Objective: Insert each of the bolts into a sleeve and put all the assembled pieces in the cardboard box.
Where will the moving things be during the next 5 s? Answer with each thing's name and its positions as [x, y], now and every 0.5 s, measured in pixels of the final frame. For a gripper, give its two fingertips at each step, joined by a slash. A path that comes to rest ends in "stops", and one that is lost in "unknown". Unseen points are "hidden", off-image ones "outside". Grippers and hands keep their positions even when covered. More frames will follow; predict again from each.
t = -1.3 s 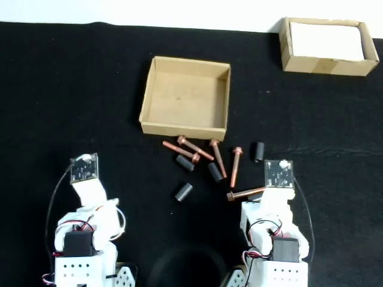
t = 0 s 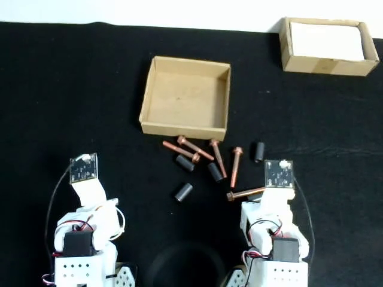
left gripper: [93, 202]/[101, 200] [93, 202]/[101, 200] [93, 202]/[101, 200] [93, 202]/[101, 200] [93, 202]/[101, 200] [93, 202]/[101, 200] [93, 202]/[101, 200] [93, 202]/[101, 200] [96, 202]/[110, 200] [96, 200]/[126, 201] [93, 189]/[127, 190]
right gripper: [259, 202]/[274, 203] [259, 202]/[274, 203] [259, 202]/[274, 203] [259, 202]/[274, 203] [259, 202]/[274, 203] [259, 202]/[274, 203] [254, 196]/[269, 196] [254, 181]/[265, 182] [261, 189]/[276, 188] [258, 182]/[277, 181] [255, 181]/[277, 182]

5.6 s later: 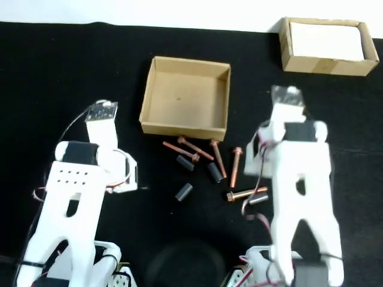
copper bolt: [236, 166] [236, 166] [236, 166] [236, 166] [236, 166] [236, 166] [236, 166] [236, 166] [236, 166] [233, 166] [229, 158]
left gripper: [108, 176]/[140, 184] [113, 172]/[145, 174] [116, 168]/[148, 168] [116, 167]/[148, 167] [117, 167]/[148, 167] [117, 167]/[148, 167] [141, 157]/[172, 164] [178, 150]/[205, 161] [212, 150]/[233, 161] [228, 152]/[241, 159] [231, 145]/[239, 150]
right gripper: [255, 160]/[275, 163] [254, 154]/[272, 157] [253, 150]/[268, 152] [252, 149]/[266, 150] [253, 148]/[265, 149] [253, 147]/[265, 148] [276, 149]/[287, 152] [303, 167]/[314, 172] [324, 194]/[334, 201] [332, 204]/[342, 212] [317, 206]/[328, 213]

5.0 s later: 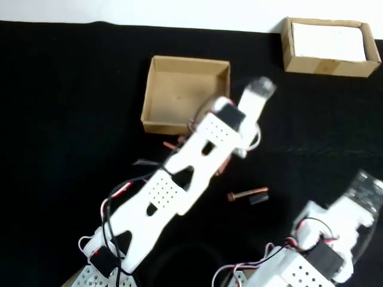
copper bolt: [229, 158] [248, 87] [200, 78] [218, 85] [236, 93] [252, 99] [253, 98] [251, 102] [244, 120] [242, 136] [246, 142]
black sleeve: hidden [279, 155] [261, 152] hidden hidden hidden hidden hidden hidden [244, 134] [251, 134]
left gripper: [231, 145]/[239, 150] [250, 76]/[259, 83] [196, 72]/[209, 80] [214, 78]/[227, 86] [232, 84]/[246, 92] [249, 88]/[263, 96] [251, 87]/[265, 94] [248, 91]/[262, 99] [241, 109]/[255, 117] [227, 128]/[243, 140] [193, 146]/[210, 159]
right gripper: [317, 206]/[328, 213] [269, 153]/[285, 157] [251, 151]/[269, 155] [245, 147]/[262, 150] [238, 142]/[255, 145] [233, 139]/[250, 141] [233, 139]/[250, 141] [233, 139]/[249, 141] [232, 139]/[248, 142] [236, 136]/[252, 140] [236, 124]/[251, 130]

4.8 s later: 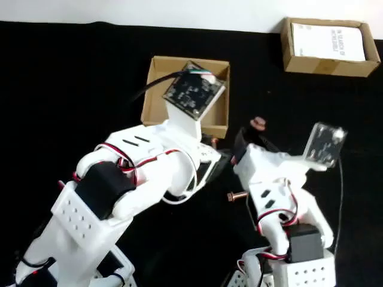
copper bolt: [246, 142] hidden hidden hidden hidden hidden [184, 125] hidden hidden hidden hidden
black sleeve: [251, 134] hidden hidden hidden hidden hidden [184, 126] hidden hidden hidden hidden
left gripper: [214, 138]/[232, 154] [163, 157]/[177, 167] [113, 176]/[123, 179] [84, 186]/[93, 185] [87, 184]/[98, 181] [87, 184]/[98, 181] [88, 184]/[98, 181] [88, 185]/[99, 182] [88, 185]/[99, 182] [93, 180]/[104, 178] [107, 169]/[119, 169]
right gripper: [244, 129]/[259, 136] [224, 117]/[238, 120] [205, 106]/[217, 104] [192, 106]/[203, 101] [188, 119]/[200, 113] [182, 110]/[199, 102] [184, 132]/[203, 123] [191, 175]/[210, 166] [193, 176]/[208, 169] [205, 174]/[217, 169] [230, 171]/[242, 167]

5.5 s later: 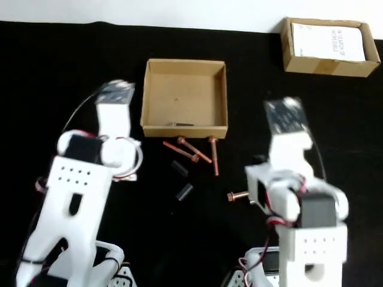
copper bolt: [215, 156] [215, 156] [215, 156] [213, 156] [211, 156] [238, 112] [237, 93] [194, 112] [226, 114] [247, 113] [253, 112]
black sleeve: [260, 163] [297, 181] [311, 187] [311, 187] [311, 187] [301, 173] [285, 168] [262, 179] [258, 159] [256, 147] [256, 147]
left gripper: [121, 158]/[133, 159] [162, 152]/[175, 154] [202, 146]/[216, 149] [205, 146]/[217, 149] [208, 146]/[217, 148] [237, 104]/[248, 111] [236, 86]/[250, 95] [190, 101]/[208, 113] [221, 103]/[238, 113] [243, 102]/[258, 111] [250, 100]/[265, 108]
right gripper: [254, 167]/[267, 166] [290, 183]/[303, 186] [304, 190]/[317, 193] [304, 190]/[317, 193] [304, 190]/[317, 193] [290, 172]/[306, 178] [273, 167]/[291, 173] [252, 179]/[270, 184] [248, 160]/[267, 163] [246, 148]/[264, 151] [246, 148]/[264, 151]

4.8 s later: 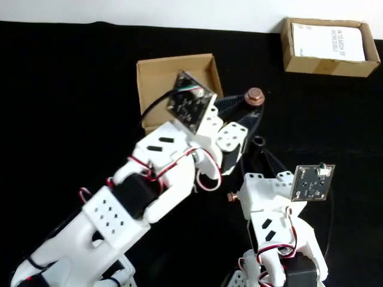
copper bolt: [250, 111] [257, 112] [257, 118] [256, 121] [256, 117] [257, 113] [264, 107] [285, 120] [274, 113] [230, 91] [186, 70]
black sleeve: [256, 147] [256, 147] [256, 147] [255, 147] [254, 148] [255, 144] [262, 132] [286, 118] [274, 110] [229, 88] [184, 65]
left gripper: [247, 99]/[262, 108] [254, 101]/[270, 108] [254, 108]/[269, 115] [251, 117]/[266, 125] [247, 136]/[264, 146] [245, 137]/[262, 147] [237, 138]/[252, 150] [212, 140]/[229, 151] [170, 129]/[188, 135] [126, 150]/[144, 152] [82, 172]/[100, 168]
right gripper: [246, 148]/[264, 151] [246, 148]/[264, 151] [246, 148]/[264, 151] [246, 149]/[263, 152] [246, 149]/[263, 152] [247, 146]/[264, 147] [254, 134]/[272, 135] [274, 117]/[295, 118] [263, 109]/[283, 111] [221, 88]/[238, 85] [179, 68]/[193, 60]

